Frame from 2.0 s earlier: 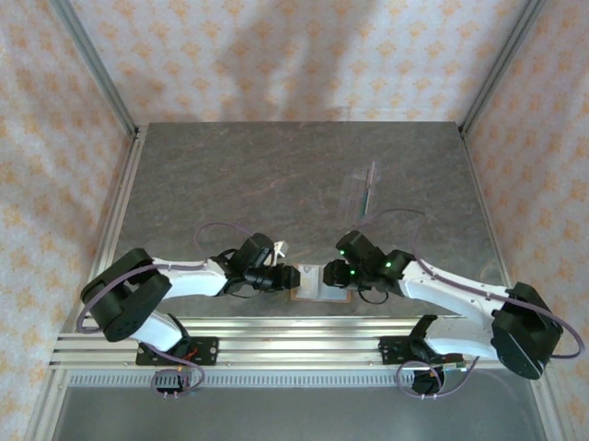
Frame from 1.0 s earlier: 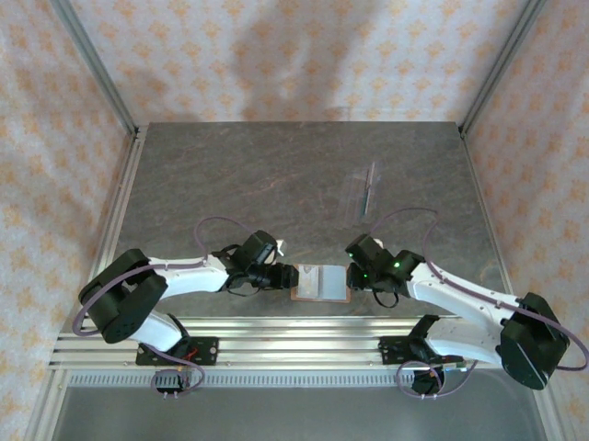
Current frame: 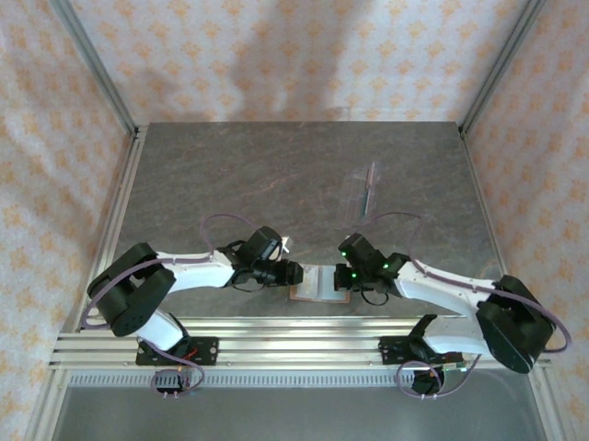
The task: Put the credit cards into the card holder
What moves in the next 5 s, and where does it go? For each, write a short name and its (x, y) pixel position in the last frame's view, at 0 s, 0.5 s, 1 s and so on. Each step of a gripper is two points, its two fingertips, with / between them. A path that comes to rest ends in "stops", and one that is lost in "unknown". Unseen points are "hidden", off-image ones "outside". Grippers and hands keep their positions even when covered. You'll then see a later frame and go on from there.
brown leather card holder: (319, 284) (311, 281) stops
robot's left gripper: (293, 279)/(303, 278) (301, 269)/(311, 268) (303, 278)/(313, 277) (311, 277)/(321, 276) (312, 273)/(323, 273) (316, 275)/(326, 276) (323, 274)/(331, 275) stops
robot's right gripper: (337, 280)/(337, 280) (317, 276)/(317, 276) (332, 277)/(338, 278) (336, 274)/(350, 278) (339, 277)/(352, 281) (339, 280)/(351, 284) (339, 280)/(351, 284) (339, 280)/(352, 284) (339, 280)/(352, 284) (337, 286)/(349, 290) (338, 289)/(350, 294)

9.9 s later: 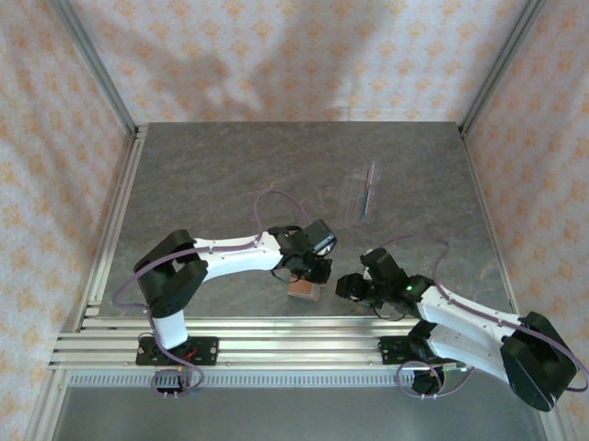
robot's left gripper: (322, 277)/(325, 277) (318, 276)/(323, 278) (317, 276)/(323, 278) (319, 277)/(320, 277) (318, 275)/(323, 276) (320, 276)/(320, 276) (322, 274)/(322, 274) (320, 269)/(320, 269) (319, 268)/(319, 268) (311, 263)/(311, 263) (301, 269)/(301, 269)
robot's right gripper: (338, 289)/(350, 294) (338, 289)/(350, 294) (338, 289)/(350, 294) (338, 289)/(350, 294) (338, 289)/(350, 294) (338, 289)/(350, 294) (323, 294)/(335, 299) (317, 283)/(326, 287) (310, 284)/(316, 287) stops

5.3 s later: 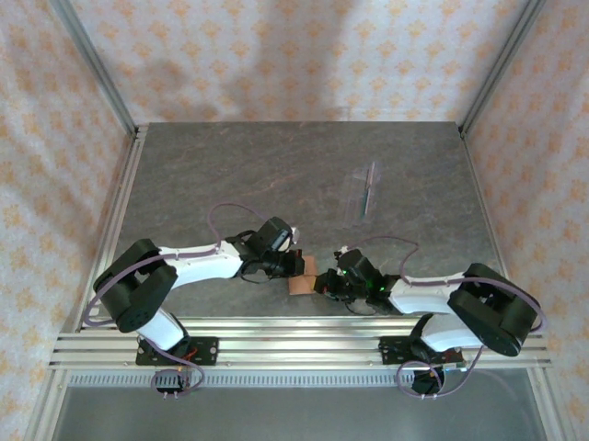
robot's right gripper: (314, 285)/(314, 285) (314, 285)/(314, 285) (314, 285)/(314, 285) (315, 285)/(315, 285) (316, 285)/(316, 285) (315, 285)/(315, 285) (315, 285)/(315, 285) (315, 285)/(315, 285) (317, 284)/(320, 285) (314, 266)/(314, 266) (307, 267)/(307, 267)

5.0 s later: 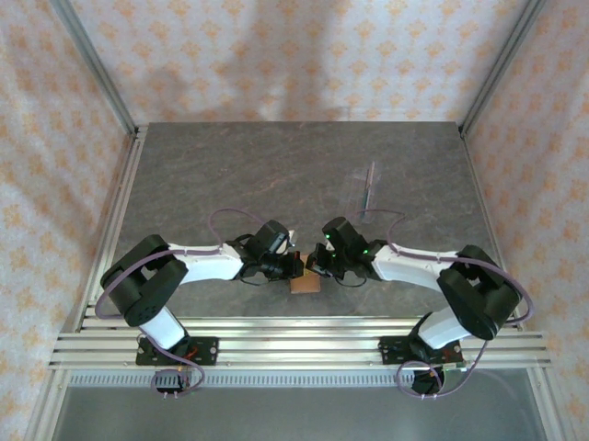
robot's left gripper: (303, 272)/(304, 272) (304, 272)/(304, 272) (306, 272)/(306, 272) (306, 273)/(306, 273) (306, 273)/(306, 273) (306, 273)/(306, 273) (305, 273)/(306, 273) (286, 237)/(290, 236) (221, 214)/(250, 209) (176, 217)/(210, 210) (175, 221)/(208, 222)
robot's right gripper: (307, 267)/(307, 267) (310, 268)/(310, 268) (313, 269)/(313, 269) (315, 273)/(315, 273) (309, 270)/(309, 270) (310, 273)/(310, 273) (311, 275)/(311, 275) (306, 265)/(311, 266) (341, 200)/(372, 206) (411, 210)/(442, 223) (407, 212)/(437, 223)

